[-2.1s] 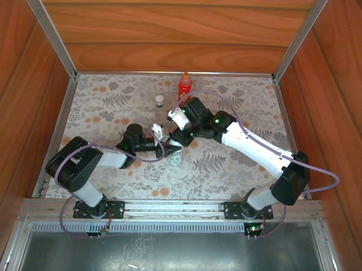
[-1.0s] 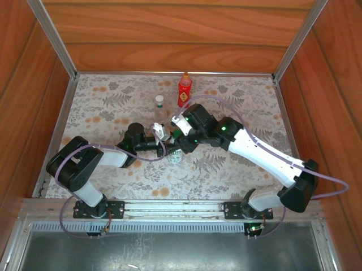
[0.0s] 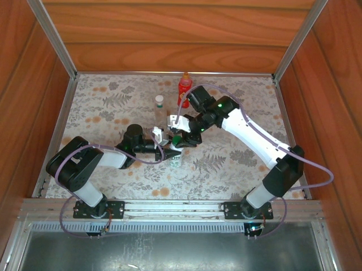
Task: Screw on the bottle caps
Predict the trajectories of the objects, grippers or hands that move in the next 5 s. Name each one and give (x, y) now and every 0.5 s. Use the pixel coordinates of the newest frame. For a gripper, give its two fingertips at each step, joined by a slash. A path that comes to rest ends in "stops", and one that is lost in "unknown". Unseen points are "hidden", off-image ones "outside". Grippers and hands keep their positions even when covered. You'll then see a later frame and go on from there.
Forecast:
white bottle with green label: (176, 154) (176, 154) (176, 154) (175, 147) (175, 147) (176, 148) (175, 146) (173, 143) (173, 142) (173, 148) (173, 149)
robot's left gripper: (180, 143)/(181, 153) (180, 143)/(181, 153) (180, 142)/(181, 153) (178, 131)/(181, 141) (177, 134)/(180, 144) (180, 139)/(182, 150) (180, 139)/(182, 150) (177, 133)/(181, 144) (177, 133)/(181, 144) (177, 139)/(180, 150) (176, 141)/(180, 152)
robot's right gripper: (177, 147)/(176, 135) (177, 145)/(176, 136) (176, 145)/(176, 137) (175, 132)/(181, 128) (181, 142)/(188, 130) (181, 147)/(178, 132) (181, 147)/(179, 137) (179, 140)/(181, 132) (176, 140)/(187, 136) (185, 147)/(187, 131) (181, 154)/(177, 140)

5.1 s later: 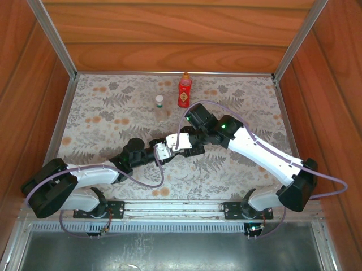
white bottle with green label: (173, 149) (173, 149) (173, 149) (173, 149) (173, 149) (173, 148) (176, 146) (191, 134) (199, 121) (198, 114) (199, 111)
green bottle cap: hidden hidden (178, 145) hidden hidden hidden (181, 137) (195, 123) (203, 109) (201, 100) (202, 97)
robot's left gripper: (176, 141)/(180, 152) (176, 141)/(180, 152) (176, 142)/(179, 153) (176, 142)/(179, 153) (175, 140)/(179, 151) (176, 139)/(180, 150) (178, 139)/(181, 150) (172, 128)/(181, 149) (158, 121)/(173, 136) (157, 122)/(172, 136) (138, 116)/(157, 127)
robot's right gripper: (181, 154)/(177, 140) (180, 151)/(178, 142) (178, 149)/(181, 141) (176, 148)/(182, 142) (177, 147)/(184, 140) (179, 148)/(186, 135) (173, 144)/(177, 136) (182, 133)/(188, 127) (199, 103)/(206, 101) (194, 101)/(205, 97) (199, 96)/(215, 91)

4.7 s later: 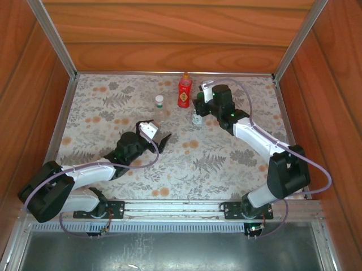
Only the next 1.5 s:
robot's left gripper: (153, 120)/(170, 134) (122, 112)/(142, 120) (95, 123)/(116, 124) (92, 121)/(111, 119)
robot's right gripper: (194, 101)/(207, 96) (206, 103)/(225, 98) (224, 123)/(243, 121) (232, 121)/(251, 123)

